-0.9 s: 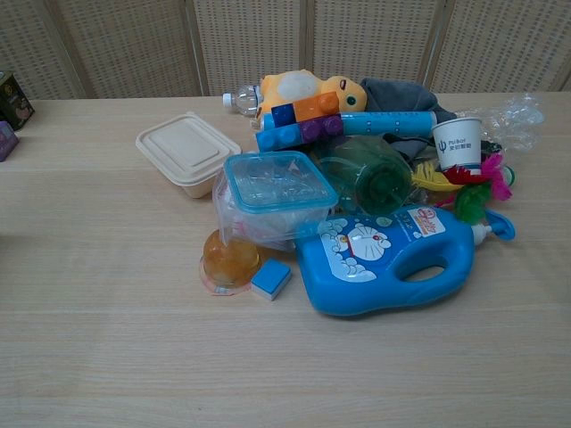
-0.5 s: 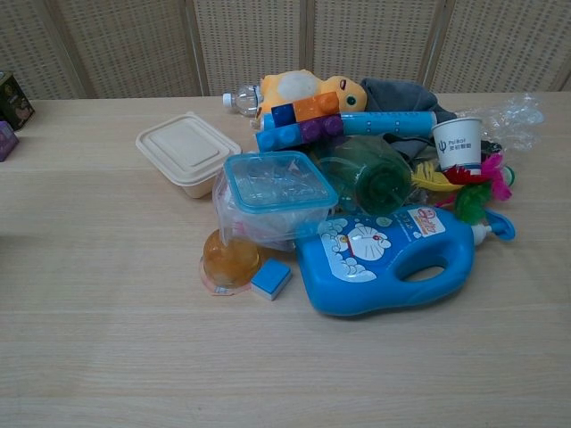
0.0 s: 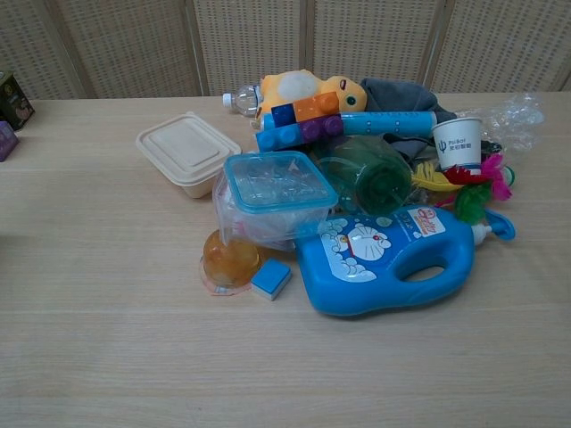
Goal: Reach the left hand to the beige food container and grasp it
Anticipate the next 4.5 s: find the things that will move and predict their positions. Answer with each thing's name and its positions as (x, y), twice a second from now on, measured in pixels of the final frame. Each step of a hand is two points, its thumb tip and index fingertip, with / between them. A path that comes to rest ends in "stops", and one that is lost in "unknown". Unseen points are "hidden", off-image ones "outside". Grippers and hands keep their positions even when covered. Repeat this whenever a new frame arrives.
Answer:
beige food container: (188, 153) (188, 153) (188, 153) (188, 153) (188, 153) (174, 152) (175, 152) (177, 143) (175, 91) (170, 11)
left robot hand: outside (21, 124)/(78, 50) (80, 148)/(138, 83) (137, 161)/(197, 107) (168, 169)/(226, 120) (178, 179)/(237, 133) (175, 179)/(234, 137) (175, 170)/(231, 128) (175, 119)/(224, 70) (169, 29)/(217, 0)

